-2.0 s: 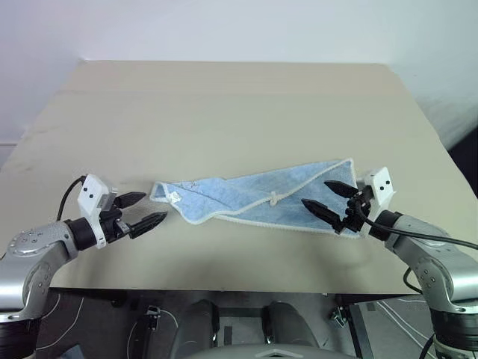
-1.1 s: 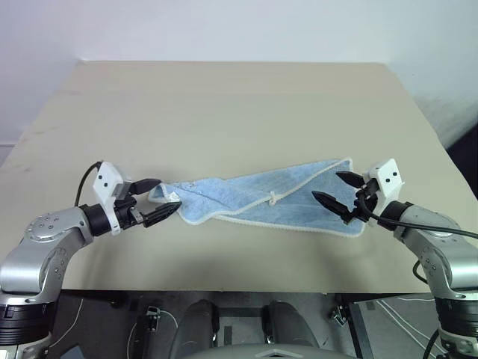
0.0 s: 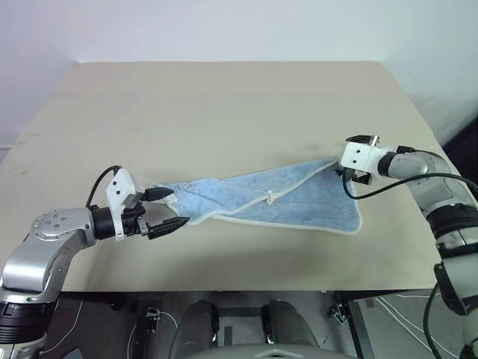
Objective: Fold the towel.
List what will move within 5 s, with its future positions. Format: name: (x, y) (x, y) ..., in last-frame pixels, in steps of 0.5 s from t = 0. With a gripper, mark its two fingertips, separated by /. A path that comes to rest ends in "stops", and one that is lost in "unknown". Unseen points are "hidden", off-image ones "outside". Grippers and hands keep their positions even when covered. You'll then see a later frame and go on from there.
light blue towel: (273, 199) (272, 198) (270, 198) (267, 197) (267, 197) (267, 197) (267, 197) (267, 197) (267, 197) (268, 194) (258, 188)
left gripper: (174, 191)/(190, 218) (176, 197)/(184, 227) (177, 202)/(174, 235) (178, 208)/(164, 243) (191, 196)/(180, 228) (188, 208)/(185, 219) (190, 200)/(182, 224) (194, 214)/(182, 239) (191, 218)/(178, 243) (190, 215)/(185, 227) (181, 177)/(178, 186)
right gripper: (346, 140)/(335, 170) (338, 145)/(331, 167) (331, 153)/(328, 166) (324, 162)/(324, 165) (321, 164)/(321, 167) (321, 166)/(321, 169) (320, 162)/(320, 165) (320, 163)/(320, 166) (320, 164)/(320, 167) (320, 165)/(320, 168) (324, 154)/(324, 157)

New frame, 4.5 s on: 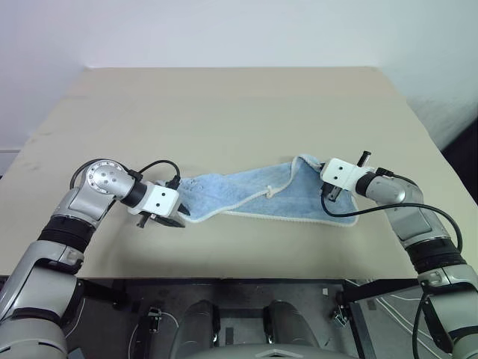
light blue towel: (268, 194) (258, 188) (248, 183) (241, 138) (238, 110) (247, 114) (256, 113) (248, 132) (246, 159) stops
left gripper: (190, 215)/(185, 227) (181, 177)/(178, 186) (171, 140)/(172, 145) (143, 80)/(145, 84) (128, 53)/(129, 56) (120, 87)/(122, 90) (137, 86)/(139, 89) (138, 117)/(139, 120) (136, 150)/(138, 153) (141, 146)/(144, 151) (140, 139)/(151, 149)
right gripper: (320, 165)/(320, 168) (324, 154)/(324, 157) (328, 144)/(328, 147) (343, 110)/(343, 113) (352, 91)/(352, 93) (364, 75)/(364, 79) (375, 70)/(375, 74) (368, 124)/(368, 127) (352, 175)/(352, 178) (342, 159)/(342, 163) (337, 145)/(334, 153)

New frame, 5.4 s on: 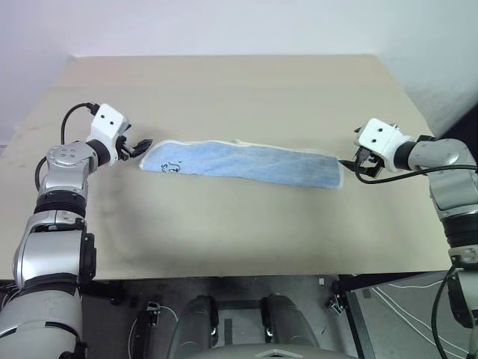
light blue towel: (246, 163) (246, 163) (246, 163) (246, 163) (246, 163) (246, 163) (272, 164) (267, 162) (261, 164) stops
left gripper: (131, 125)/(152, 140) (125, 124)/(147, 138) (176, 133)/(193, 151) (181, 140)/(197, 157) (185, 142)/(201, 160) (190, 143)/(205, 161) (192, 145)/(207, 162) (199, 147)/(214, 165) (199, 152)/(214, 169) (181, 156)/(199, 165) (200, 179)/(202, 182)
right gripper: (354, 131)/(338, 161) (342, 174)/(333, 177) (316, 173)/(328, 191) (318, 167)/(328, 189) (323, 169)/(329, 187) (330, 178)/(331, 184) (367, 174)/(368, 177) (306, 156)/(305, 159) (292, 168)/(284, 174) (311, 144)/(297, 150) (292, 164)/(292, 166)

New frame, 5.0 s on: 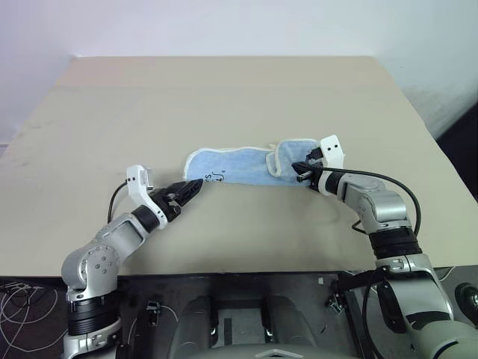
light blue towel: (261, 164) (261, 164) (248, 161) (235, 158) (226, 154) (243, 157) (249, 158) stops
left gripper: (200, 179)/(202, 182) (205, 165)/(208, 169) (187, 153)/(189, 158) (168, 142)/(170, 147) (182, 134)/(184, 139) (255, 153)/(256, 157) (258, 143)/(272, 150) (240, 142)/(249, 148) (238, 157)/(238, 160) (191, 153)/(192, 156) (190, 166)/(190, 168)
right gripper: (292, 164)/(292, 166) (292, 137)/(292, 140) (298, 151)/(298, 154) (304, 164)/(304, 167) (312, 169)/(312, 172) (316, 170)/(316, 173) (312, 160)/(312, 163) (281, 157)/(281, 160) (264, 168)/(264, 171) (295, 159)/(281, 165) (272, 161)/(274, 166)

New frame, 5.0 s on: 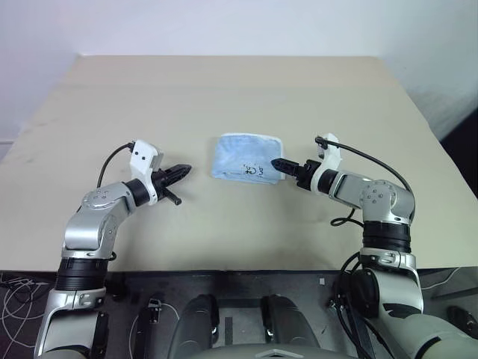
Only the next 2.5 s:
light blue towel: (249, 158) (244, 158) (239, 158) (324, 139) (355, 142) (367, 152)
left gripper: (190, 166)/(190, 168) (198, 171)/(199, 174) (206, 177)/(207, 179) (208, 177)/(208, 179) (213, 177)/(214, 179) (220, 177)/(220, 179)
right gripper: (272, 161)/(274, 166) (264, 163)/(266, 167) (257, 165)/(258, 168) (339, 142)/(341, 147) (371, 146)/(374, 161) (386, 159)/(391, 185)

